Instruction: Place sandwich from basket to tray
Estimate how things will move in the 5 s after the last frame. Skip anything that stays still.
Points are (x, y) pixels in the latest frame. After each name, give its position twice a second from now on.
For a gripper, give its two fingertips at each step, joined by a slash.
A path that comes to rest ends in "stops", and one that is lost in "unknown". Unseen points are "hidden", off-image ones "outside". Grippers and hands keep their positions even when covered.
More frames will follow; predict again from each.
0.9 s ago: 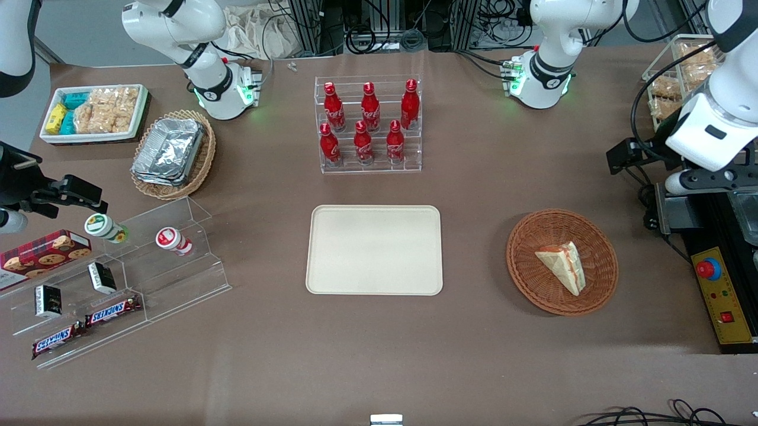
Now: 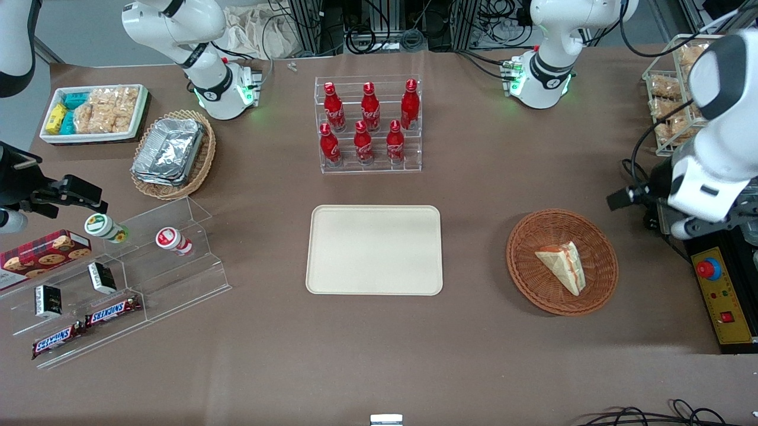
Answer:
triangular sandwich: (565, 265) (565, 265) (565, 265) (573, 269) (531, 239) (494, 227) (463, 238) (433, 249) stops
right gripper: (661, 222)/(699, 222) (610, 251)/(637, 246) (577, 265)/(602, 262) (578, 267)/(599, 264) (530, 238)/(551, 236) (490, 226)/(509, 225) (457, 238)/(476, 237) (425, 249)/(443, 249) (448, 246)/(474, 244) (498, 240)/(531, 238) (539, 235)/(574, 234)

